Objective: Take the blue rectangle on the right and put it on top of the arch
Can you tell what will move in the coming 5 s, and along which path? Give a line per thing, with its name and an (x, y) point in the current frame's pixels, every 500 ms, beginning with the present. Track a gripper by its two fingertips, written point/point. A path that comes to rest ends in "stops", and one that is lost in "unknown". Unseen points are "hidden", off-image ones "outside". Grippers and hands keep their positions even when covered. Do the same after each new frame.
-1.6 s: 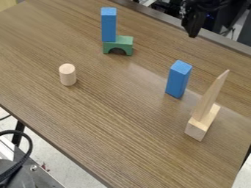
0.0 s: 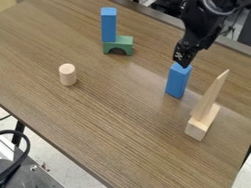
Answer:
blue rectangular block: (178, 79) (178, 79) (178, 79) (178, 79) (179, 79) (185, 68) (177, 36) (164, 8) (149, 10) (141, 11) (136, 12)
black robot gripper: (180, 65)/(204, 47) (183, 70)/(201, 52) (184, 74)/(199, 55) (180, 74)/(195, 56) (179, 77)/(189, 65) (186, 67)/(193, 57) (180, 34)/(184, 27) (168, 6)/(170, 0) (156, 8)/(157, 1) (147, 8)/(148, 1) (141, 8)/(142, 1)

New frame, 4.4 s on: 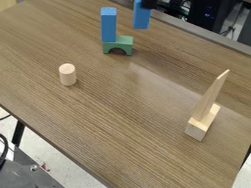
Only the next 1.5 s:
blue rectangular block: (142, 11) (137, 12) (132, 15) (127, 23)
black robot gripper: (148, 8)/(149, 1) (142, 8)/(143, 1) (136, 11)/(137, 4) (132, 18)/(132, 11)

